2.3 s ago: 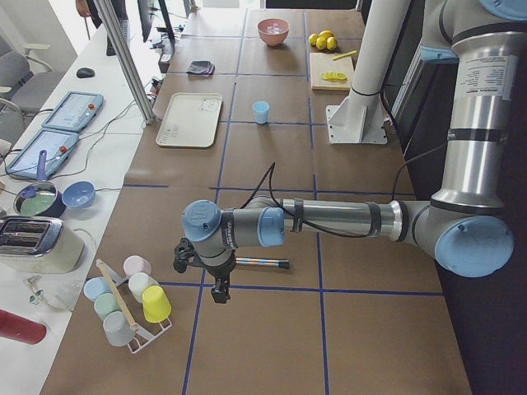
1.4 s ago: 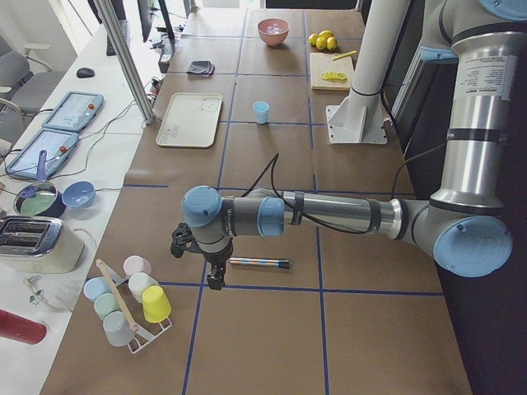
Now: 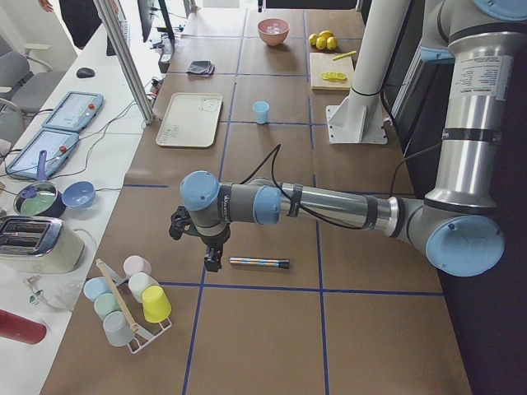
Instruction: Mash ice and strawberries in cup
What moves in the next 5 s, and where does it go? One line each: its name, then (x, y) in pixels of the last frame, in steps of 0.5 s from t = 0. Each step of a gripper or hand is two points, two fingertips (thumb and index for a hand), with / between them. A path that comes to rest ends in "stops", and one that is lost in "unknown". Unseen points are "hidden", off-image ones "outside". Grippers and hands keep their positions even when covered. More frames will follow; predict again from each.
hand on the left: (52, 7)/(49, 12) outside outside (35, 30)/(34, 37) (51, 27)/(50, 34) (67, 24)/(66, 32) (68, 34)/(67, 42) (59, 54)/(58, 61) (61, 52)/(60, 59) (64, 47)/(63, 55) (59, 48)/(58, 55)
hand on the right: (114, 10)/(117, 14) outside outside outside outside (118, 7)/(121, 10) outside outside outside (95, 10)/(98, 17) (89, 12)/(92, 19)
robot's right gripper: (260, 13)/(260, 6) (260, 19)/(260, 12) (265, 25)/(265, 18) (268, 30)/(268, 24) (270, 30)/(270, 25) (271, 31)/(271, 26) (272, 32)/(271, 27) (272, 32)/(271, 28) (272, 32)/(271, 28) (271, 31)/(270, 29) (266, 25)/(266, 23)

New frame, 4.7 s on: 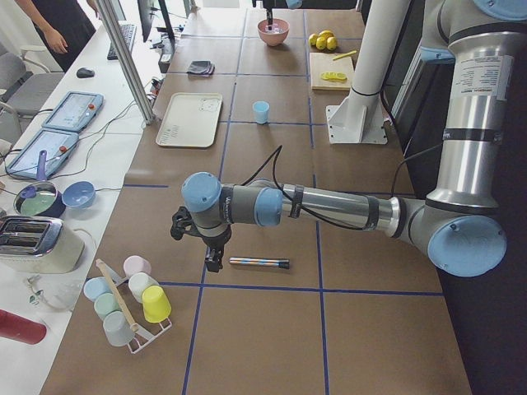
hand on the left: (66, 44)/(64, 53) (55, 50)/(54, 56) (54, 45)/(53, 51) (54, 39)/(53, 45) (55, 28)/(54, 34) (57, 15)/(58, 22) (64, 17)/(64, 23) (72, 19)/(70, 25) (73, 19)/(71, 26) (71, 16)/(69, 23) (68, 12)/(66, 18)
hand on the right: (95, 10)/(98, 17) (85, 13)/(88, 20) (83, 10)/(86, 16) (83, 5)/(85, 10) outside outside outside (77, 8)/(80, 13) (77, 8)/(80, 13) (74, 6)/(78, 10) (70, 4)/(73, 8)
robot's right gripper: (270, 30)/(270, 28) (261, 22)/(261, 20) (246, 30)/(246, 29) (249, 61)/(249, 60) (259, 90)/(259, 87) (260, 103)/(261, 100) (261, 104)/(261, 101) (262, 104)/(262, 101) (262, 105)/(262, 99) (257, 91)/(258, 81) (255, 51)/(257, 42)

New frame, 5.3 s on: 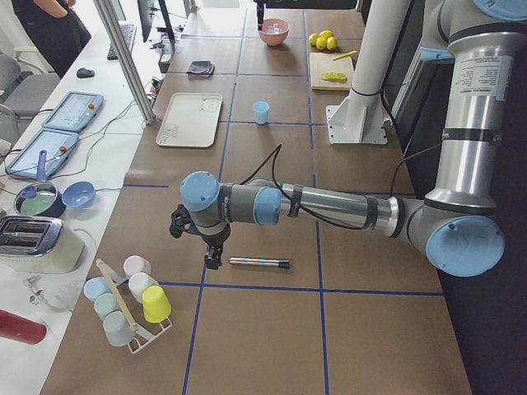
hand on the left: (66, 10)/(64, 16) (66, 17)/(66, 24) (63, 19)/(62, 25) (60, 19)/(59, 26) (56, 20)/(55, 26) (55, 16)/(53, 23) (54, 13)/(53, 19) (53, 11)/(53, 20) (53, 10)/(53, 21) (42, 33)/(43, 42) (32, 54)/(34, 63)
hand on the right: (68, 2)/(71, 7) (63, 6)/(66, 12) (63, 7)/(66, 13) (63, 7)/(66, 14) (63, 7)/(66, 14) (65, 7)/(68, 13) (67, 7)/(69, 12) outside outside outside (86, 29)/(92, 35)
robot's right gripper: (259, 32)/(259, 24) (266, 20)/(264, 12) (269, 23)/(266, 16) (270, 26)/(268, 20) (274, 29)/(272, 24) (276, 31)/(275, 26) (278, 32)/(276, 27) stops

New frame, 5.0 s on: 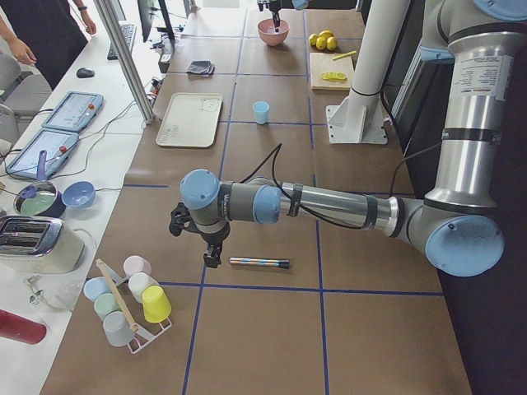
clear water bottle: hidden hidden hidden hidden hidden (58, 28) (56, 8) (49, 2) hidden hidden hidden
hand on the left: (32, 54)/(34, 63) outside outside outside outside (45, 20)/(43, 27) outside outside outside outside outside
hand on the right: (86, 29)/(92, 35) outside outside outside outside (74, 15)/(79, 21) (62, 5)/(66, 8) (61, 3)/(64, 7) (66, 10)/(70, 16) (72, 23)/(78, 29) (79, 35)/(86, 41)
robot's right gripper: (277, 32)/(276, 30) (270, 22)/(269, 21) (256, 33)/(255, 31) (259, 66)/(259, 64) (261, 91)/(262, 88) (258, 100)/(259, 97) (260, 105)/(260, 102) (261, 106)/(261, 103) (261, 107)/(261, 102) (260, 107)/(261, 97) (260, 91)/(262, 80)

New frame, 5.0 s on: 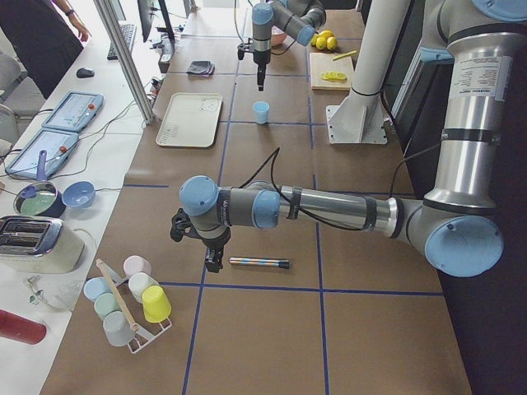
clear water bottle: hidden hidden hidden (28, 7) (39, 13) (52, 20) (72, 29) (94, 38) (105, 42) (115, 44) (126, 47)
hand on the left: outside outside outside outside outside (60, 10)/(62, 16) (74, 16)/(76, 23) (91, 22)/(93, 32) (78, 37)/(79, 46) (62, 53)/(61, 61) (45, 69)/(43, 77)
hand on the right: (79, 35)/(86, 41) (78, 33)/(84, 39) (77, 30)/(83, 38) outside outside (56, 2)/(60, 7) (64, 8)/(69, 12) (72, 14)/(80, 19) (73, 20)/(81, 26) (73, 27)/(80, 33) (73, 33)/(78, 40)
robot's right gripper: (260, 92)/(262, 81) (260, 50)/(261, 40) (262, 27)/(262, 16) (266, 18)/(264, 9) (270, 19)/(267, 11) (275, 22)/(271, 14) (276, 26)/(273, 19) (276, 26)/(274, 21) stops

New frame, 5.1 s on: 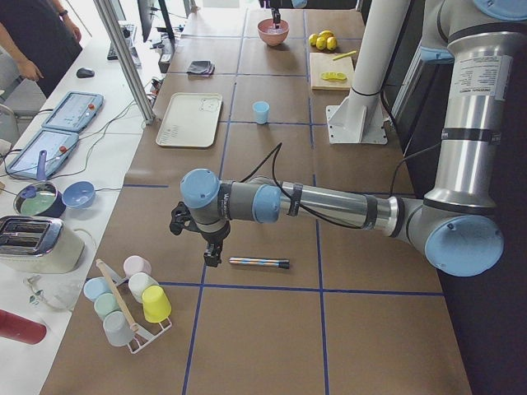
hand on the left: (40, 73)/(38, 81) (54, 75)/(52, 81) stops
robot's right gripper: (277, 29)/(275, 24) (276, 30)/(274, 25) (276, 30)/(274, 26) (277, 30)/(274, 25) (277, 30)/(275, 25) (275, 28)/(274, 26) (268, 17)/(267, 16) (257, 36)/(256, 34) (257, 73)/(257, 71) (258, 101)/(258, 98) (260, 107)/(260, 104)

